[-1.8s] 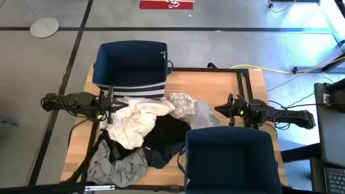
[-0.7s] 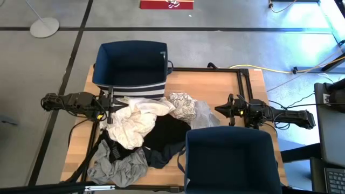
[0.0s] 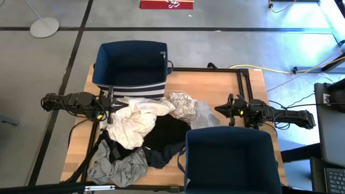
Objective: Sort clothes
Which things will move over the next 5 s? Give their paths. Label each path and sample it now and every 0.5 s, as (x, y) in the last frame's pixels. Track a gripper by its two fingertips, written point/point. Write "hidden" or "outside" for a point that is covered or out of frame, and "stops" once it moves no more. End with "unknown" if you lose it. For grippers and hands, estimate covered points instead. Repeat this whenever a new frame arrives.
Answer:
robot's left gripper: (129, 105)/(129, 105) (129, 104)/(129, 105) (129, 103)/(129, 104) (126, 101)/(126, 101) (127, 101)/(127, 101) (138, 101)/(138, 101) (146, 107)/(146, 107) (147, 113)/(147, 114) (141, 117)/(142, 118) (136, 114)/(139, 118) (130, 127)/(133, 131)
robot's right gripper: (214, 109)/(214, 108) (215, 108)/(215, 107) (215, 104)/(215, 103) stops

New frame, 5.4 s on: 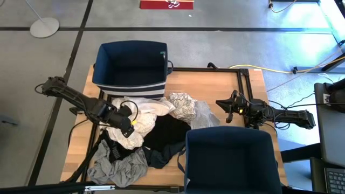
large white garment: (132, 120) (132, 120) (132, 120) (133, 120) (136, 120) (140, 121) (143, 121) (147, 120) (150, 123) stops
robot's left gripper: (126, 123)/(131, 128) (127, 125)/(131, 130) (132, 126)/(134, 131) (134, 128)/(134, 129) (142, 127)/(142, 127) (151, 124)/(151, 124) (155, 110)/(155, 111) (152, 107)/(153, 109) (150, 115)/(152, 121) (151, 132)/(152, 140) (150, 135)/(152, 142)

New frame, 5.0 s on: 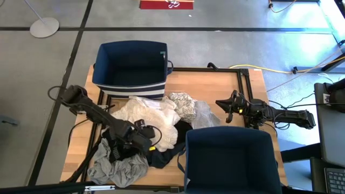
robot's left gripper: (150, 134)/(151, 141) (152, 136)/(152, 138) (152, 139)/(152, 139) (151, 105)/(151, 106) (152, 98)/(152, 98) (145, 120)/(145, 120) (144, 124)/(144, 125) (141, 126)/(144, 133) (145, 123)/(146, 131) (152, 125)/(153, 135) (147, 130)/(147, 138)

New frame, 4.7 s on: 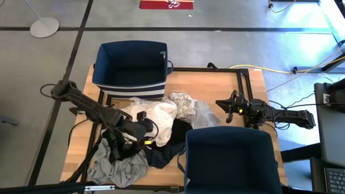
large white garment: (150, 121) (148, 120) (148, 119) (148, 118) (148, 117) (148, 117) (148, 117) (148, 117) (150, 115) (154, 114) (160, 102)
robot's left gripper: (153, 127)/(153, 137) (146, 131)/(147, 140) (148, 136)/(148, 145) (149, 132)/(149, 140) (148, 128)/(148, 137) (148, 128)/(149, 135) (148, 130)/(149, 133) (150, 131)/(150, 131) (153, 122)/(153, 122) (154, 109)/(155, 110) (155, 88)/(155, 89)

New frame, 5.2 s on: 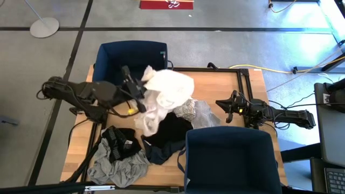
large white garment: (162, 98) (152, 68) (124, 36) (127, 37) (135, 57) (136, 65) (137, 71) (139, 72) stops
robot's left gripper: (154, 80)/(154, 81) (133, 43)/(134, 44) (89, 5)/(91, 6) outside (129, 27)/(129, 28) (130, 55)/(130, 56) (133, 60)/(135, 62) (134, 54)/(140, 60) (145, 83)/(148, 90) (148, 101)/(151, 108) (153, 110)/(155, 116)

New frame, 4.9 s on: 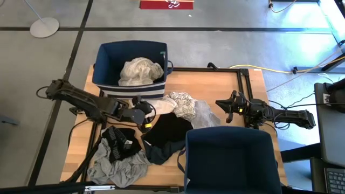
small white cloth: (154, 106) (154, 106) (154, 106) (155, 106) (158, 107) (161, 108) (160, 107) (164, 96) (149, 74) (140, 62) (139, 66)
robot's left gripper: (153, 109)/(155, 116) (148, 107)/(152, 112) (143, 106)/(147, 110) (147, 109)/(150, 113) (149, 112)/(149, 112) (156, 112)/(156, 112) (158, 104)/(158, 105) (156, 92)/(156, 93) (140, 69)/(140, 69) (131, 50)/(131, 51) (133, 52)/(134, 53)

